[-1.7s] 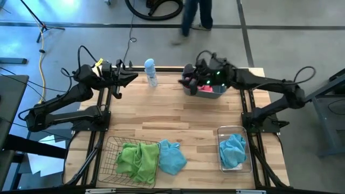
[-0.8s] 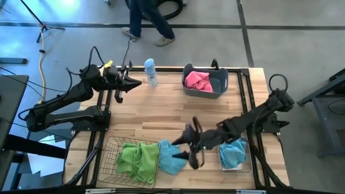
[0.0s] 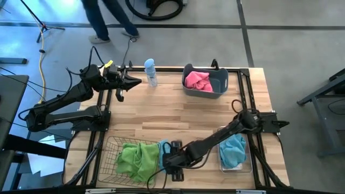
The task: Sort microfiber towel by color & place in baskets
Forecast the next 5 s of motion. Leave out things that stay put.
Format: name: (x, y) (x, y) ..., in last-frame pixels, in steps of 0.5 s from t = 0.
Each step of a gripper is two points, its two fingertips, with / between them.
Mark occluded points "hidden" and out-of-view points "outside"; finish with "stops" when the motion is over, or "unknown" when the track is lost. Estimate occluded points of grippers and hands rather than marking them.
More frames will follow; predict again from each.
blue microfiber towel: (171, 157) (171, 156) (171, 155) (179, 150) (195, 144) (209, 146) (223, 148) (232, 150) stops
robot's right gripper: (171, 169)/(171, 159) (170, 167)/(171, 157) (171, 167)/(172, 159) (183, 164)/(183, 164) (201, 145)/(201, 145) (218, 140)/(218, 140) (231, 135)/(231, 135) (239, 153)/(239, 153) (243, 148)/(243, 148) (233, 152)/(233, 152) (230, 153)/(230, 153)

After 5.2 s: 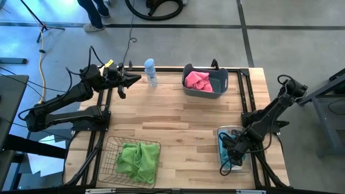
robot's left gripper: (141, 77)/(141, 77) (141, 77)/(141, 77) (140, 76)/(140, 76) (128, 75)/(128, 75) (133, 83)/(133, 83) (142, 95)/(142, 95) (141, 99)/(141, 99) (138, 104)/(138, 104) (133, 104)/(133, 104) stops
robot's right gripper: (230, 153)/(230, 152) (232, 157)/(233, 151) (237, 158)/(238, 147) (209, 138)/(211, 134) (191, 108)/(191, 107) (208, 101)/(208, 101) (216, 102)/(216, 102) (217, 97)/(217, 96) (217, 96)/(217, 96) (223, 100)/(223, 100) (221, 109)/(221, 109)

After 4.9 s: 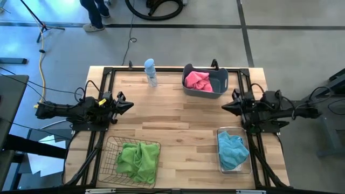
robot's left gripper: (134, 105)/(134, 105) (134, 105)/(134, 105) (134, 105)/(134, 105) (134, 105)/(134, 105) (132, 105)/(132, 105) (136, 112)/(136, 112) stops
robot's right gripper: (222, 107)/(222, 107) (219, 114)/(219, 114) (217, 120)/(217, 120) (215, 121)/(215, 121) (215, 121)/(215, 121) (217, 114)/(217, 114) stops

